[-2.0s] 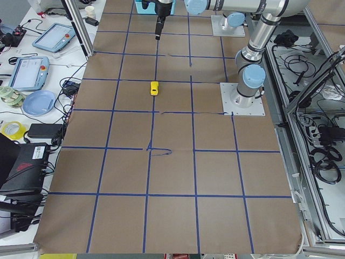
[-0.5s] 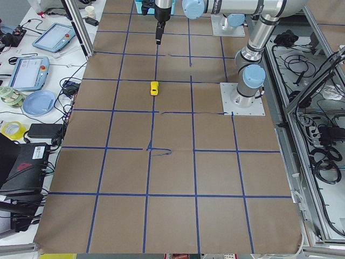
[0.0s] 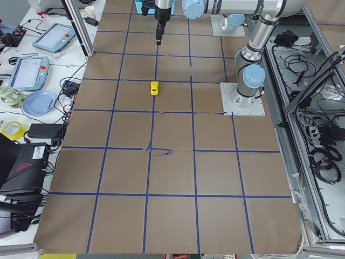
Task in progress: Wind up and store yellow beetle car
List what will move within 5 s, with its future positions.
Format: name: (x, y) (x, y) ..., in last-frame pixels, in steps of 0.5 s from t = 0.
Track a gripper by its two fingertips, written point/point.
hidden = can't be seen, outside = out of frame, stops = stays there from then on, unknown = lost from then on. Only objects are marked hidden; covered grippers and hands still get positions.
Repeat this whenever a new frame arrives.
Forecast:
robot's left gripper: (159, 45)/(162, 35) (159, 45)/(162, 35) (160, 46)/(163, 35) (161, 47)/(164, 37) (165, 55)/(175, 46) (157, 61)/(171, 57) (148, 70)/(162, 70) (147, 77)/(160, 78) (149, 83)/(162, 83) stops

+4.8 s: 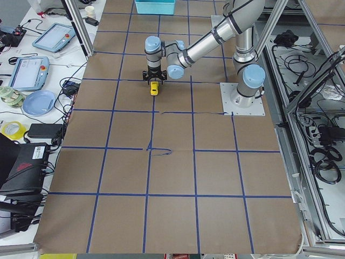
yellow toy beetle car: (154, 88) (154, 88) (154, 89) (154, 92) (154, 95) (154, 99) (153, 103) (153, 106) hidden hidden hidden
robot's left gripper: (150, 84)/(162, 84) (150, 85)/(162, 85) (150, 87)/(162, 86) (152, 88)/(159, 88) (152, 93)/(158, 93) (151, 99)/(157, 99) (151, 106)/(158, 105) (150, 108)/(157, 108) (146, 108)/(160, 107) (145, 103)/(159, 102) (145, 81)/(158, 79)

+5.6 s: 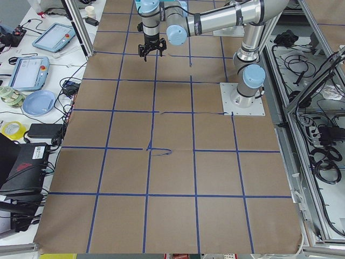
robot's left gripper: (147, 60)/(161, 55) (153, 48)/(164, 41) (162, 42)/(169, 33) (168, 39)/(171, 30) (168, 39)/(169, 29) (162, 39)/(162, 29) (161, 39)/(162, 29) (161, 39)/(162, 29) (161, 40)/(161, 29) (158, 40)/(158, 30) (153, 37)/(153, 26)
robot's right gripper: outside outside (158, 3)/outside (161, 11)/(151, 9) (161, 15)/(151, 13) (161, 18)/(151, 16) (160, 19)/(152, 18) (158, 17)/(153, 16) (158, 7)/(152, 6) outside outside

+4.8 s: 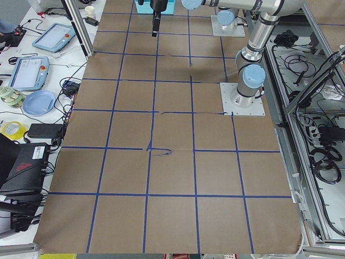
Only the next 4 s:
robot's right gripper: outside outside outside (156, 1)/(149, 1) outside outside outside outside outside

